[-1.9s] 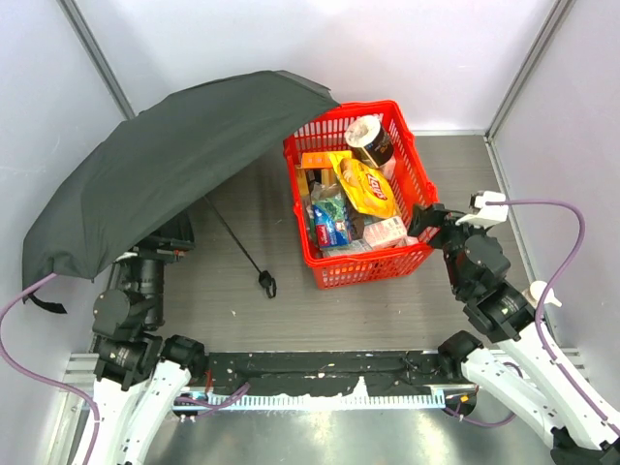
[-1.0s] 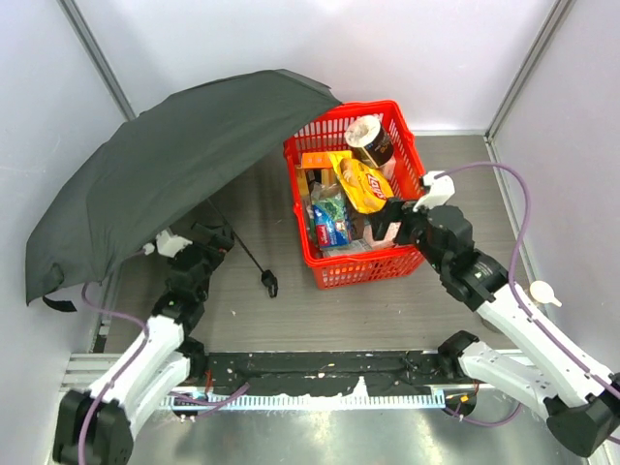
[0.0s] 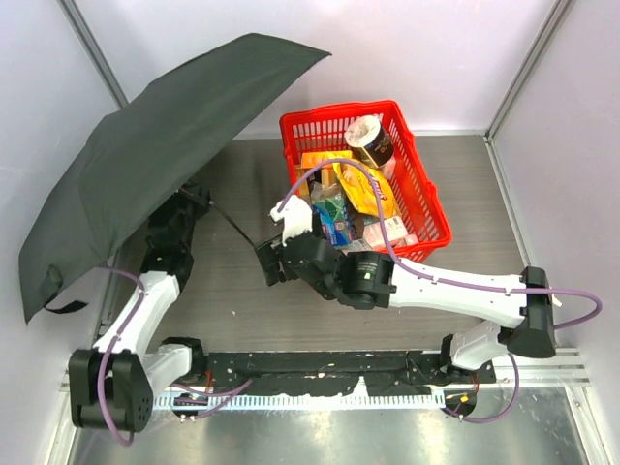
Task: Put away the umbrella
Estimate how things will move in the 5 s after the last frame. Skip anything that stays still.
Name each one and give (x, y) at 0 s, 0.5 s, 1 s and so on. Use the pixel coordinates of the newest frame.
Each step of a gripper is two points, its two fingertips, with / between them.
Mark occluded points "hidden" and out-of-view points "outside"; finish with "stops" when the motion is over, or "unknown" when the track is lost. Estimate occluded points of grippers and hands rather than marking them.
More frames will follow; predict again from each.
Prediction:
black folding umbrella: (163, 160) (150, 141) (154, 143) (159, 144) (167, 144) (181, 141) (197, 138) (208, 134) (223, 124) (228, 113) (225, 105)
red basket with groceries: (363, 192) (363, 192) (364, 192) (381, 188) (420, 180) (448, 179) (469, 180) (494, 181) (500, 182) stops
robot's left gripper: (204, 182)/(205, 181) (186, 172)/(187, 171) (181, 179)/(183, 178) (185, 180)/(187, 179) (195, 179)/(197, 179) (209, 178)/(211, 178) (221, 178)/(223, 178) (239, 178)/(241, 178) (251, 170)/(252, 170) (260, 168)/(261, 168) (248, 163)/(249, 163)
robot's right gripper: (263, 257)/(297, 237) (242, 249)/(274, 229) (265, 235)/(293, 216) (283, 225)/(311, 211) (326, 190)/(353, 186) (368, 189)/(395, 183) (376, 208)/(405, 200) (391, 228)/(422, 224) (347, 229)/(379, 224) (278, 219)/(301, 216) (251, 236)/(263, 232)

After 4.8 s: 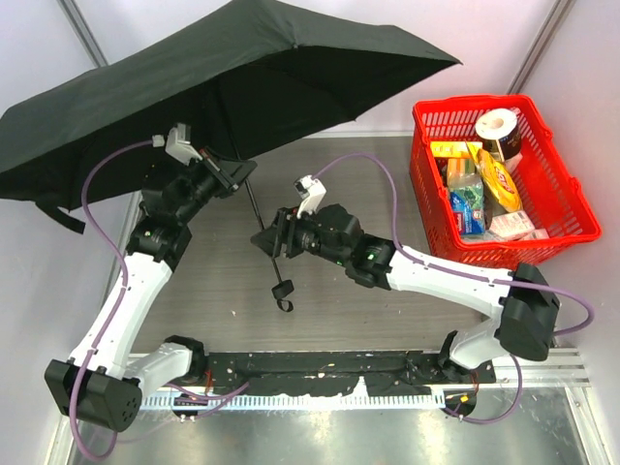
black folding umbrella: (221, 106) (233, 103) (246, 101) (252, 106) (254, 110) (254, 110) (254, 106) (257, 88) (252, 87) (247, 92) (247, 95)
robot's left gripper: (252, 162)/(253, 162) (250, 166)/(257, 161) (266, 156)/(267, 156) (268, 165)/(269, 164) (272, 174)/(273, 174) (270, 176)/(271, 176) (268, 179)/(269, 179) (274, 219)/(275, 218) (274, 219)/(274, 219) (272, 223)/(272, 223) (273, 225)/(273, 225)
robot's right gripper: (253, 238)/(269, 232) (249, 240)/(250, 240) (248, 239)/(251, 237) (277, 191)/(296, 190) (232, 127)/(248, 134) (255, 137)/(275, 142) (240, 138)/(241, 138) (249, 108)/(251, 109) (250, 86)/(258, 94) (257, 63)/(264, 74) (257, 81)/(264, 93)

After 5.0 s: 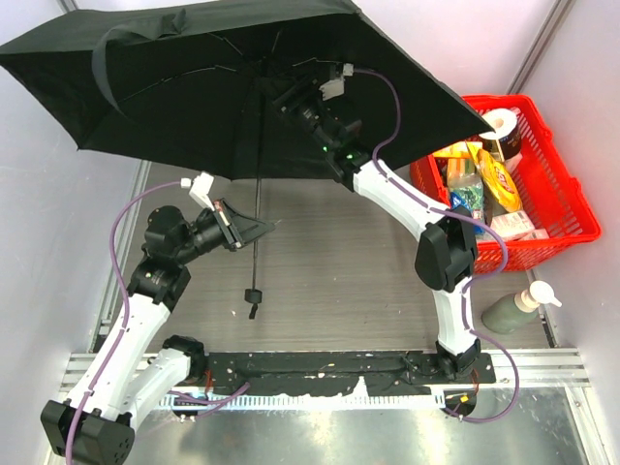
black folding umbrella: (247, 95) (245, 95) (242, 93) (250, 92) (270, 90) (255, 75) (233, 81) (243, 126) (251, 129) (263, 133) (263, 134)
robot's left gripper: (273, 225)/(273, 225) (274, 223)/(275, 223) (275, 220)/(275, 220) (273, 220)/(273, 220) (284, 229)/(284, 229) (274, 205)/(278, 203) (274, 218)/(275, 218) (272, 187)/(272, 187) (277, 234)/(282, 228) (255, 215)/(267, 214) (290, 219)/(294, 215)
robot's right gripper: (257, 80)/(264, 92) (257, 73)/(258, 83) (254, 71)/(254, 77) (249, 83)/(249, 87) (273, 120)/(274, 124) (249, 74)/(250, 78) (242, 87)/(244, 91) (250, 159)/(252, 162) (263, 149)/(264, 152) (266, 159)/(267, 162) (262, 167)/(263, 169)

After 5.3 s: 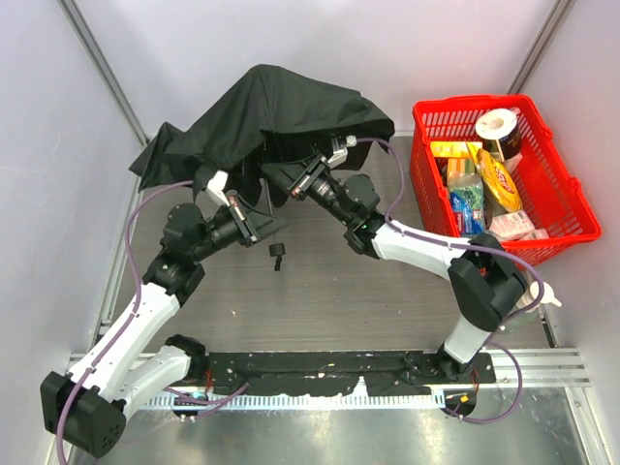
black folding umbrella: (263, 134) (264, 153) (257, 155) (249, 151) (244, 155) (297, 149) (338, 147) (337, 179) (325, 204) (322, 201) (327, 194)
robot's left gripper: (286, 219)/(286, 219) (281, 218)/(281, 218) (277, 220)/(278, 220) (276, 220)/(276, 220) (276, 220)/(276, 219) (272, 250)/(278, 251) (237, 248)/(250, 251) (262, 194)/(277, 183) (277, 181)/(291, 164) (293, 181)/(310, 163) (315, 168)/(318, 164)
robot's right gripper: (263, 167)/(264, 170) (265, 187)/(266, 189) (257, 167)/(262, 175) (246, 157)/(251, 165) (241, 156)/(242, 160) (284, 152)/(287, 156) (318, 152)/(330, 149) (329, 195)/(341, 184) (313, 189)/(326, 178) (307, 186)/(320, 175) (305, 182)/(318, 172)

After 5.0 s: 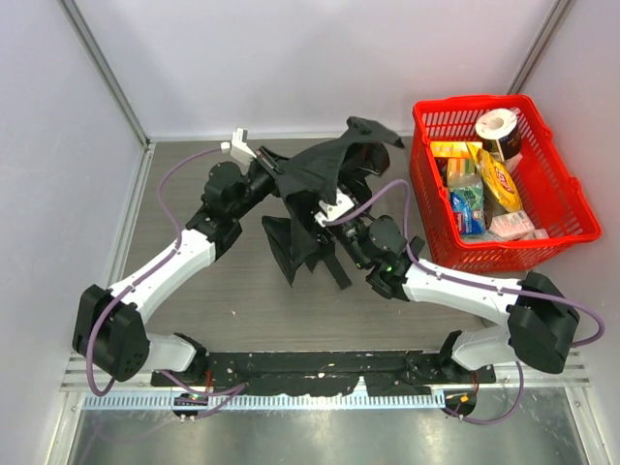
black folding umbrella: (327, 194) (301, 188) (302, 196) (300, 198) (323, 213) (322, 206) (322, 209) (322, 207) (323, 198) (287, 189) (272, 191)
robot's left gripper: (315, 166)/(316, 163) (281, 153)/(283, 151) (285, 157)/(287, 156) (281, 157)/(283, 158) (262, 168)/(275, 174) (277, 167)/(294, 169) (288, 172)/(305, 187) (303, 174)/(322, 186) (315, 174)/(316, 175) (267, 157)/(270, 156) (254, 165)/(257, 163)
robot's right gripper: (304, 182)/(318, 171) (326, 215)/(354, 197) (334, 228)/(358, 209) (312, 243)/(324, 229) (315, 238)/(315, 237) (311, 230)/(311, 228) (309, 230)/(310, 229) (309, 232)/(310, 230) (312, 229)/(315, 224) (326, 245)/(342, 236) (268, 275)/(279, 261)

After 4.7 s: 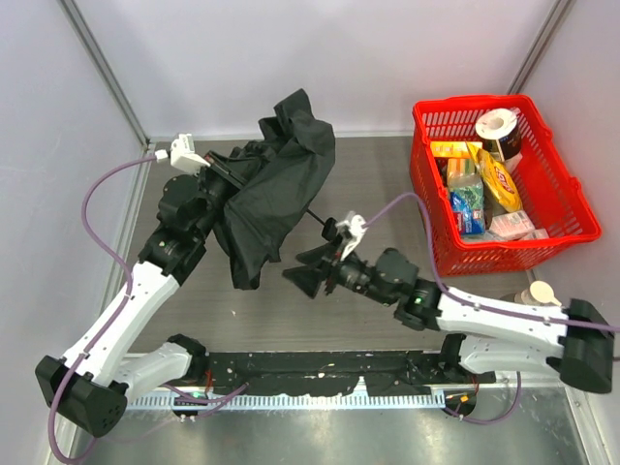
black folding umbrella: (273, 187) (271, 194) (269, 200) (275, 197) (280, 193) (286, 195) (291, 201) (294, 205) (292, 204) (286, 200) (284, 202)
robot's left gripper: (256, 160)/(259, 158) (253, 165)/(255, 163) (252, 175)/(255, 173) (265, 179)/(267, 177) (266, 166)/(267, 165) (266, 186)/(268, 187) (262, 201)/(264, 204) (260, 201)/(262, 205) (260, 198)/(261, 200) (247, 188)/(248, 189) (247, 186)/(249, 186)
robot's right gripper: (285, 270)/(297, 255) (263, 267)/(273, 253) (279, 231)/(279, 231) (318, 200)/(319, 199) (321, 246)/(335, 234) (334, 223)/(350, 210) (335, 228)/(347, 215) (322, 270)/(322, 253) (333, 250)/(336, 226) (324, 247)/(324, 247) (302, 278)/(299, 273)

